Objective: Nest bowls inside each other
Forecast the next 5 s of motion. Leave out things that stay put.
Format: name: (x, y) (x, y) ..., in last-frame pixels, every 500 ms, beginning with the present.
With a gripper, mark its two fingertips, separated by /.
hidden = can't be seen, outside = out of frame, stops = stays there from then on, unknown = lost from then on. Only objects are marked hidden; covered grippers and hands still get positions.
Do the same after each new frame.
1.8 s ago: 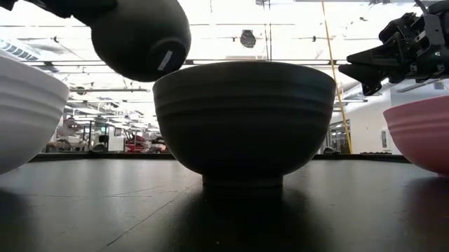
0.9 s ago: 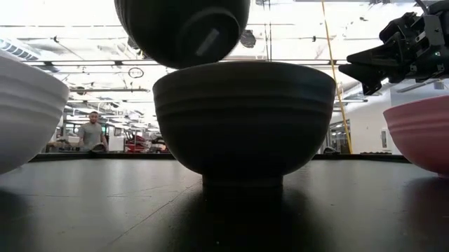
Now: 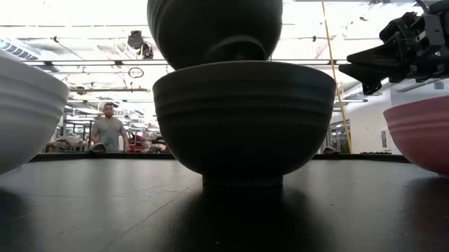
dark green ribbed bowl: (215, 22) (217, 53) (223, 73) (232, 102) (230, 93) (243, 88) (265, 71) (270, 82) (272, 87) stops
dark green ribbed bowl: (244, 120) (233, 112) (230, 123) (232, 130) (232, 127) (244, 117) (264, 104) (269, 116) (271, 120) stops
left gripper: (191, 0)/(199, 0) (198, 11)/(203, 18) (208, 30)/(213, 37) (221, 74)/(224, 76) (217, 56)/(221, 61) (223, 47)/(228, 52) (225, 5)/(234, 19) (216, 7)/(230, 34) (225, 71)/(232, 74) (243, 115)/(236, 96) (254, 134)/(241, 105)

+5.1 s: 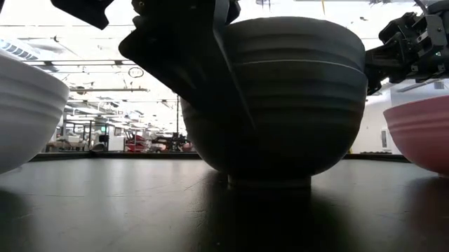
dark green ribbed bowl: (273, 90) (276, 92) (277, 93) (269, 95) (261, 97) (256, 72) (252, 47) (251, 37) (247, 61) (242, 89) (241, 105)
dark green ribbed bowl: (273, 120) (276, 122) (277, 122) (269, 123) (260, 124) (256, 96) (252, 68) (252, 54) (247, 73) (242, 100) (241, 115)
left gripper: (256, 134)/(242, 105) (272, 113)/(248, 91) (255, 32)/(240, 45) (250, 75)/(242, 77) (245, 117)/(243, 109) (248, 88)/(246, 84) (251, 59)/(249, 59) (253, 46)/(252, 48) (246, 69)/(246, 70) (239, 97)/(240, 96) (239, 112)/(240, 111)

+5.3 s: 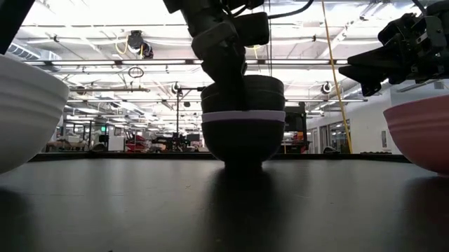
dark green ribbed bowl: (243, 105) (244, 94) (248, 86) (252, 94) stops
dark green ribbed bowl: (243, 116) (244, 110) (249, 103) (253, 112) stops
lavender bowl: (243, 134) (245, 129) (250, 125) stops
black bowl: (243, 143) (245, 141) (250, 139) stops
left gripper: (241, 112)/(242, 111) (242, 100)/(243, 99) (245, 90)/(246, 90) (238, 100)/(246, 92) (233, 54)/(251, 53) (228, 0)/(257, 8) (187, 0)/(206, 3) (161, 18)/(171, 29) (128, 26)/(138, 38) (125, 67)/(128, 69) (121, 79)/(123, 79)

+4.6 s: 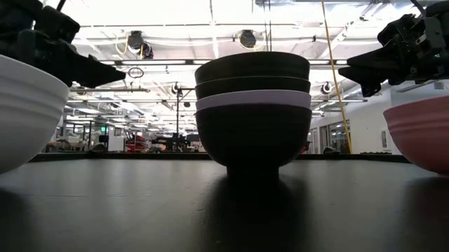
left gripper: (125, 75)/(126, 75) (121, 80)/(122, 80) (109, 39)/(110, 40) (103, 53)/(104, 54) (101, 62)/(102, 63) stops
right gripper: (347, 61)/(338, 71) (346, 62)/(337, 71) (344, 64)/(336, 74) (344, 61)/(336, 71) (352, 35)/(342, 47) (369, 32)/(354, 37) (384, 83)/(366, 74) (405, 98)/(382, 92) (427, 114)/(398, 110) (434, 127)/(407, 125) (423, 129)/(417, 127)

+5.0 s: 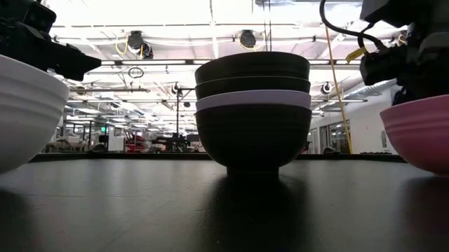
pink bowl: (447, 134) (423, 120) (381, 79) (338, 38) (297, 6) (271, 12) (260, 31) (260, 48) (252, 63) (246, 71) (246, 74)
right gripper: (423, 129)/(417, 127) (405, 120)/(401, 120) (369, 82)/(366, 83) (333, 43)/(331, 46) (297, 14)/(295, 18) (274, 20)/(272, 24) (263, 37)/(262, 42) (262, 54)/(261, 58) (256, 74)/(255, 78) (251, 81)/(250, 84) (252, 81)/(251, 84)

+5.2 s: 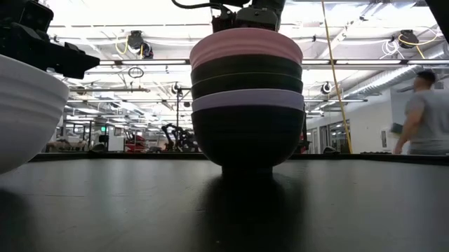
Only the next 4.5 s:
dark green ribbed bowl: (247, 97) (248, 98) (250, 100) (252, 98) (257, 97) stops
dark green ribbed bowl: (247, 112) (248, 113) (250, 115) (253, 113) (257, 112) stops
lavender bowl: (248, 125) (249, 126) (251, 127) (254, 125) (258, 125) stops
black bowl: (248, 139) (249, 140) (251, 140) (254, 140) (258, 139) stops
pink bowl: (246, 76) (248, 79) (250, 84) (252, 81) (257, 79) (260, 78) (259, 80) stops
right gripper: (253, 81)/(252, 84) (254, 82)/(253, 85) (256, 83)/(256, 85) (258, 81)/(257, 83) (261, 79)/(260, 82) (264, 78)/(263, 81) (263, 72)/(261, 77) (262, 58)/(258, 69) (260, 67)/(256, 76) (257, 75)/(254, 83)

